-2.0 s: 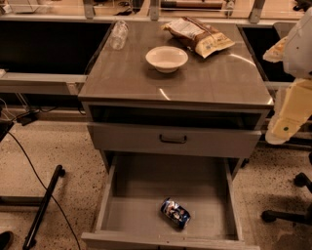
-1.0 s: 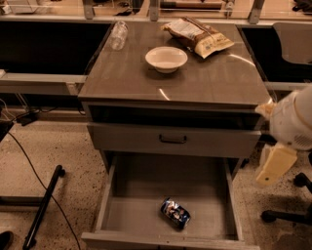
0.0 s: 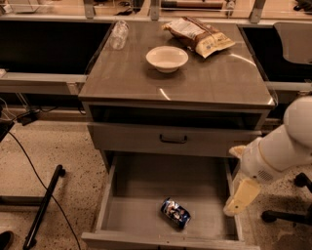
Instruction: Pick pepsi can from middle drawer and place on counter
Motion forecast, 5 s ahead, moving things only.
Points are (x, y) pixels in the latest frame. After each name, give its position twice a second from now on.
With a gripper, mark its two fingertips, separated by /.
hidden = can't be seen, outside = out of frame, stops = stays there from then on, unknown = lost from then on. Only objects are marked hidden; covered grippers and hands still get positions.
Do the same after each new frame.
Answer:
robot gripper: (227, 212)/(230, 151) (226, 215)/(228, 154) (224, 217)/(226, 157) (220, 222)/(223, 163) (210, 229)/(218, 173) (198, 226)/(211, 174) (182, 225)/(201, 179) (176, 226)/(194, 181) (173, 227)/(191, 183) (172, 229)/(190, 184) (171, 231)/(188, 186)

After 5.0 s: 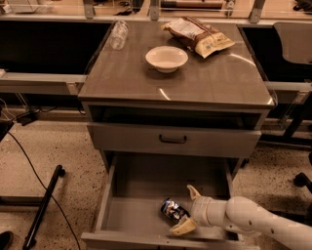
blue pepsi can: (175, 213) (175, 213) (175, 213) (175, 211) (175, 208) (178, 202) (177, 197) (180, 175) (188, 141) (197, 111) (204, 92)
robot gripper: (171, 231)/(188, 186) (167, 227)/(182, 190) (165, 226)/(177, 193) (166, 223)/(177, 196) (167, 218)/(176, 198) (171, 210)/(179, 191) (173, 209)/(177, 186) (175, 189)/(178, 162) (184, 154)/(187, 128) (190, 120)/(197, 99) (195, 98)/(204, 83)

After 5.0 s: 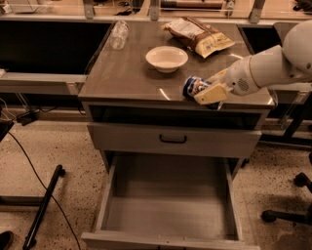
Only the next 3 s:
blue pepsi can: (204, 92) (209, 85) (206, 83) (205, 83) (204, 81) stops
robot gripper: (195, 98)/(204, 83) (200, 89)/(209, 77) (196, 86)/(205, 75) (195, 87)/(205, 74) (194, 90)/(207, 72) (192, 92)/(208, 71) (193, 96)/(211, 72)

